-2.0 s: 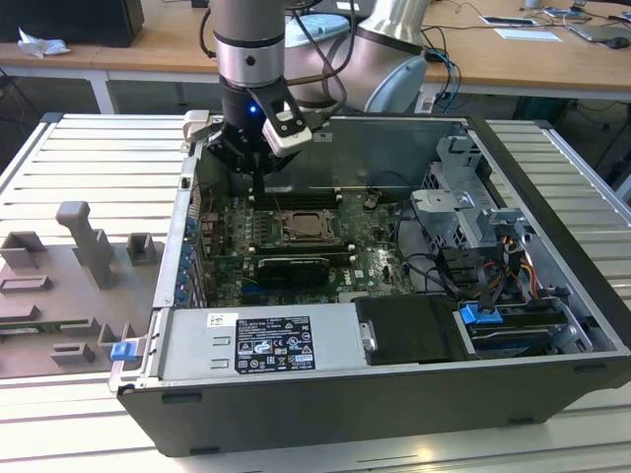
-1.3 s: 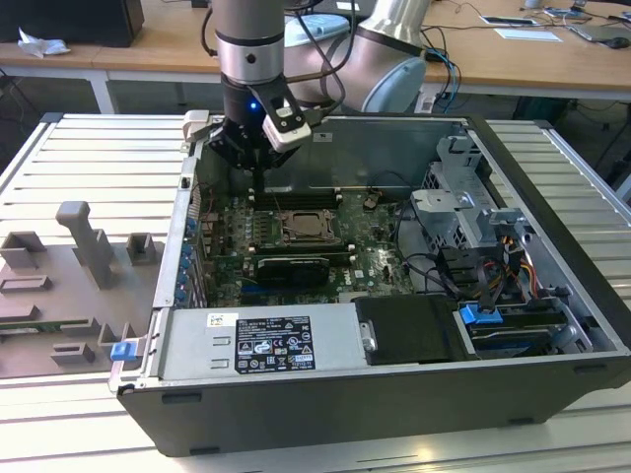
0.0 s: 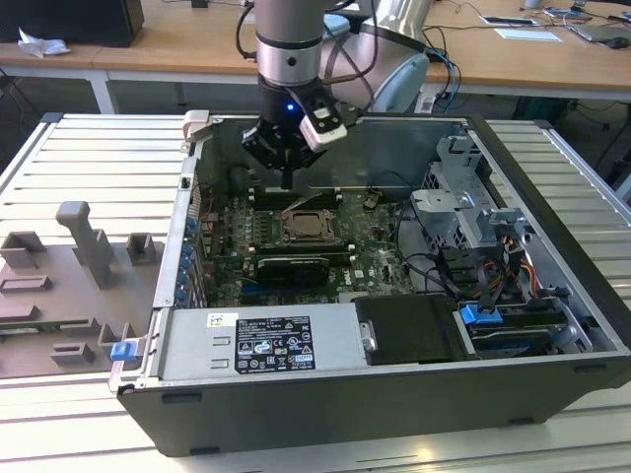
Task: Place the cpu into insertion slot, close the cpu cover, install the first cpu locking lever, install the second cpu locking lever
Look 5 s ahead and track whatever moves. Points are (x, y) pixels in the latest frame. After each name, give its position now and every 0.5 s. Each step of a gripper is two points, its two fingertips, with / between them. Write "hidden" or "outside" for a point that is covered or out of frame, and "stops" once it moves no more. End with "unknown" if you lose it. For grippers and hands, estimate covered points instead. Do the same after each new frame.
gripper: (283, 188)/(283, 188) (297, 189)/(297, 189) (301, 194)/(301, 194) (301, 194)/(301, 194) (303, 193)/(303, 193) (308, 196)/(308, 196) (309, 198)/(308, 198) (311, 199)/(310, 199) (313, 201)/(312, 201) stops

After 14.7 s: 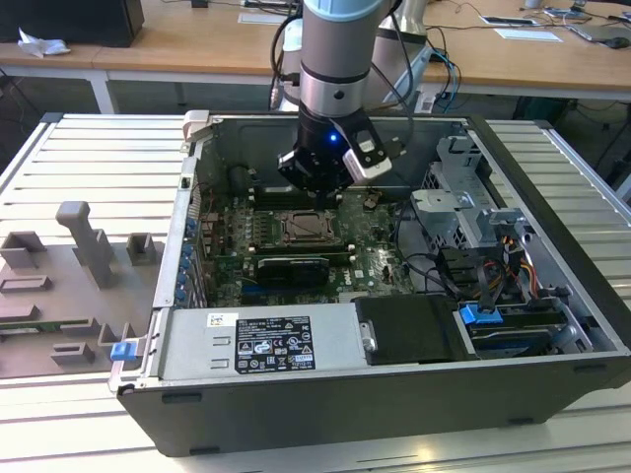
gripper: (320, 209)/(320, 209) (320, 213)/(320, 213) (319, 220)/(319, 220) (319, 224)/(319, 224) (318, 226)/(318, 226) (316, 229)/(316, 229) (307, 233)/(307, 233) (297, 237)/(296, 237) (294, 239)/(294, 239) (290, 240)/(290, 240) (285, 241)/(285, 241)

